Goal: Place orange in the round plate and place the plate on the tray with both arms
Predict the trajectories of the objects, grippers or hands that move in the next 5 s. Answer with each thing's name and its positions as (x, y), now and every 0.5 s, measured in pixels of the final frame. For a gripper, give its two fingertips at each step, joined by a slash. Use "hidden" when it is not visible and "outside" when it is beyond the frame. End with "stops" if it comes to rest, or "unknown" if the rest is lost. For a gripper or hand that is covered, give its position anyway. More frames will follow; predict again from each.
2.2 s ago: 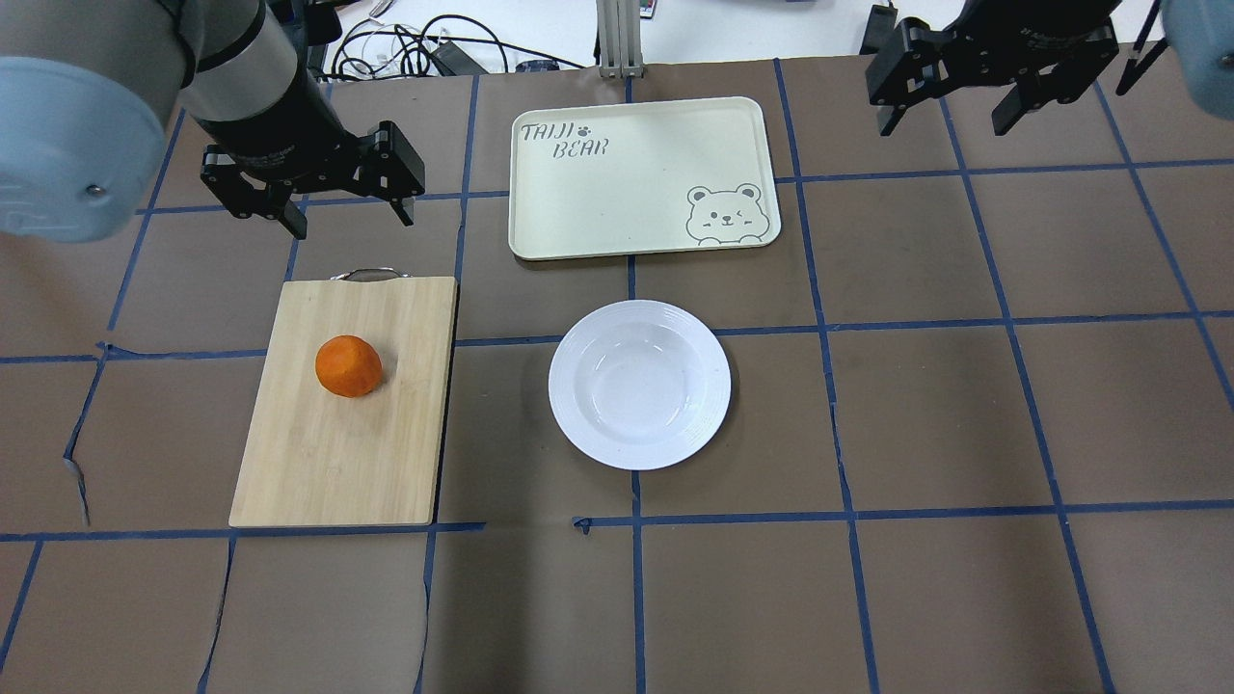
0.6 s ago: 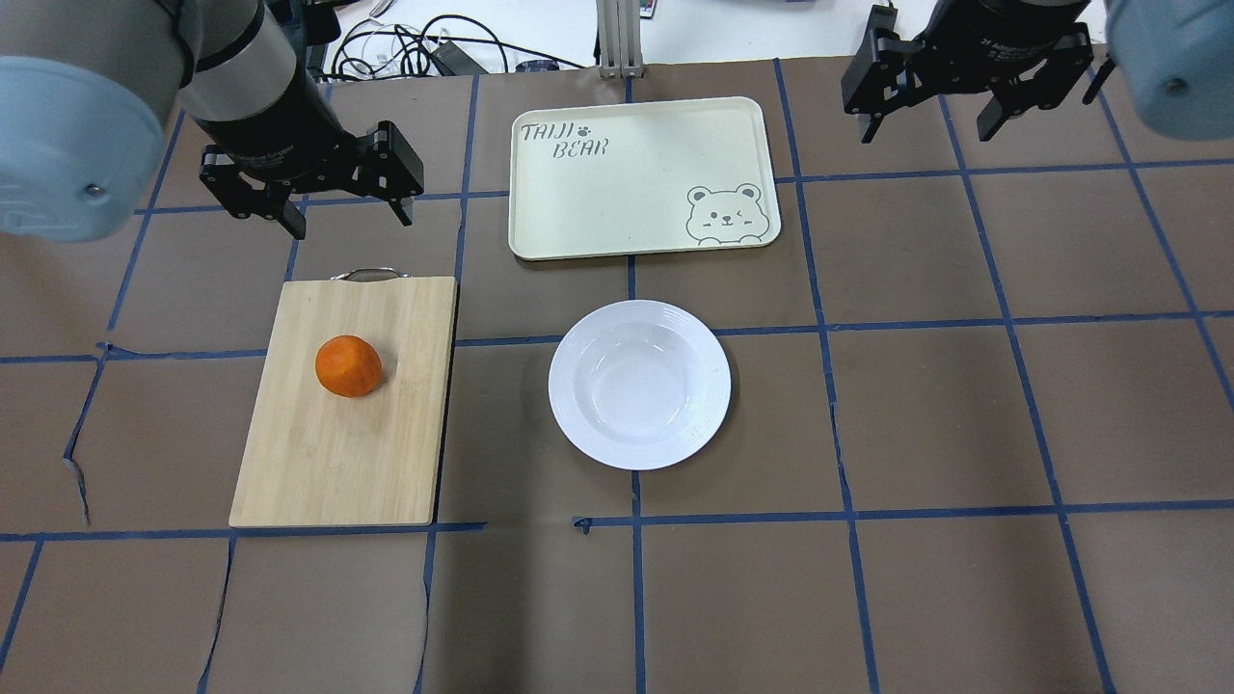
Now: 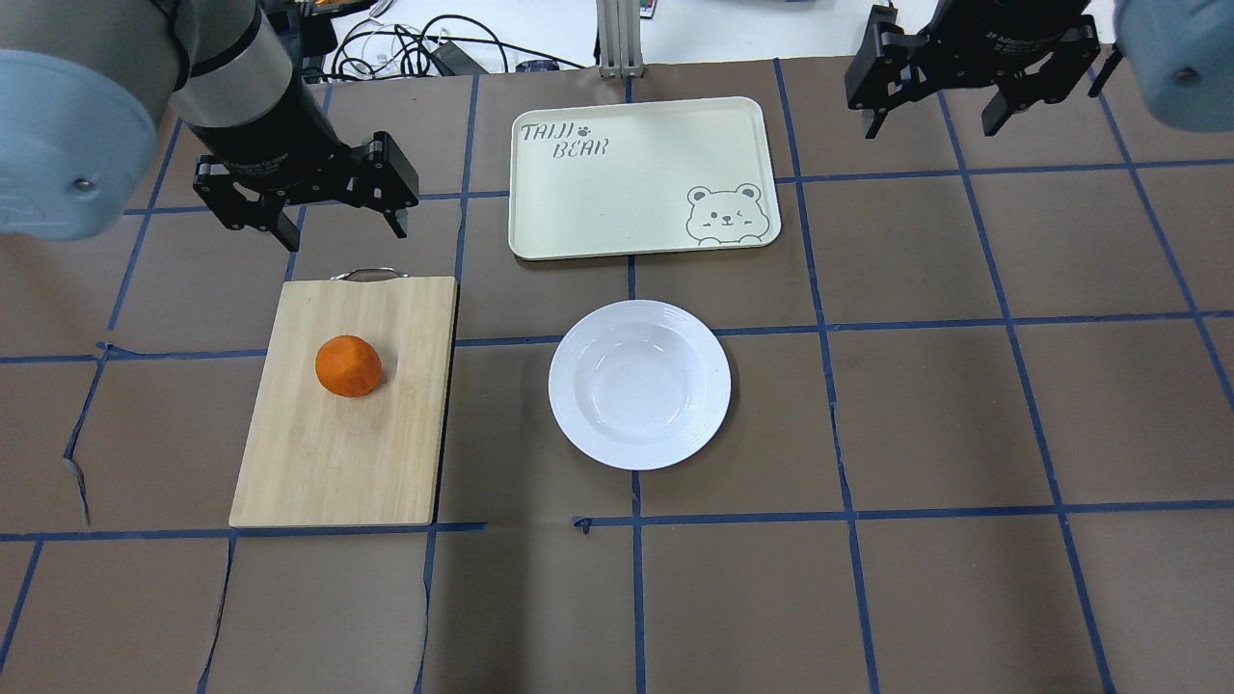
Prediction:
orange: (349, 366) (348, 366) (345, 363) (342, 359) (347, 347) (361, 337) (470, 357) (579, 377) (634, 387) stops
robot's left gripper: (300, 247)/(399, 233) (309, 331)/(398, 320) (285, 370)/(362, 369) (306, 382)/(376, 380) (328, 375)/(383, 371) (343, 353)/(393, 351) (467, 361)/(519, 358) (601, 402)/(651, 386) (618, 401)/(669, 384) (601, 375)/(673, 353) (497, 276)/(585, 271)
robot's right gripper: (872, 128)/(981, 126) (876, 140)/(987, 138) (883, 135)/(995, 132) (880, 137)/(992, 135) (877, 133)/(989, 130) (879, 131)/(991, 128) (882, 132)/(996, 129) (882, 117)/(998, 114) (881, 110)/(995, 106) (843, 143)/(943, 143) (763, 231)/(843, 244)

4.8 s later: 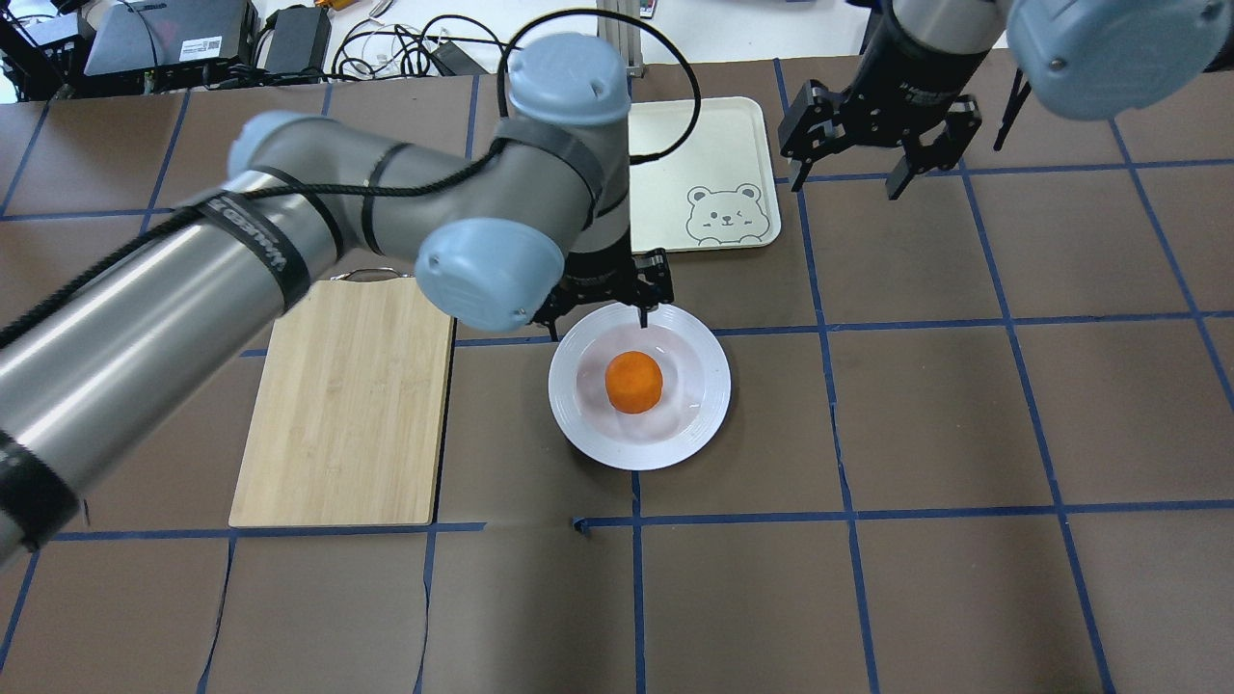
orange: (634, 382) (634, 382) (634, 382) (634, 382) (634, 382) (607, 376) (582, 343) (586, 279) (632, 187) (641, 161) (634, 160)
white round plate: (640, 384) (640, 384) (640, 384) (640, 384) (640, 384) (625, 382) (613, 353) (623, 283) (659, 178) (663, 153) (658, 154)
robot's left gripper: (560, 334)/(640, 320) (423, 222)/(518, 223) (347, 214)/(446, 213) (324, 232)/(425, 228) (318, 241)/(419, 237) stops
robot's right gripper: (798, 184)/(888, 192) (738, 283)/(809, 297) (703, 333)/(764, 352) (683, 354)/(741, 376) (674, 371)/(729, 394) (670, 385)/(697, 396) (664, 384)/(668, 386) (671, 298)/(675, 300) (708, 191)/(712, 193) (708, 168)/(711, 171) (704, 156)/(718, 168)

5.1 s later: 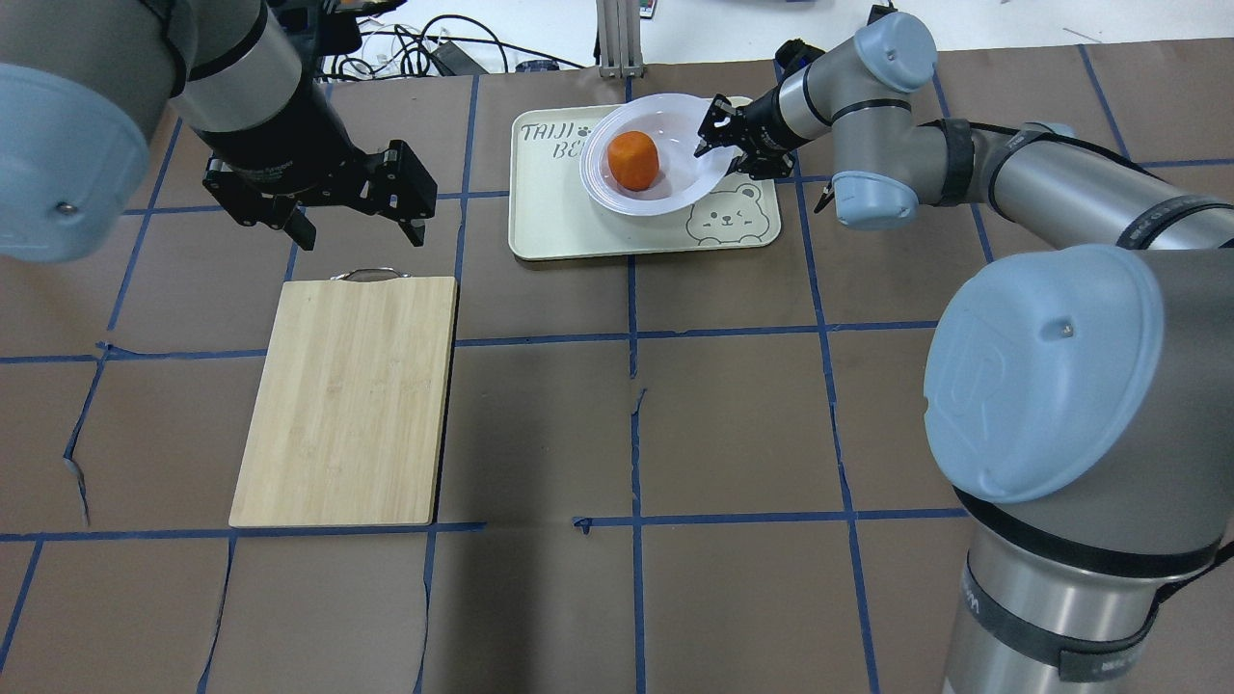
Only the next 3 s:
robot's right gripper: (703, 151)/(721, 167) (720, 125)/(772, 152) (810, 131)/(881, 138) (835, 157)/(929, 151) (856, 172)/(957, 155) (847, 178)/(945, 162) (841, 182)/(936, 166)

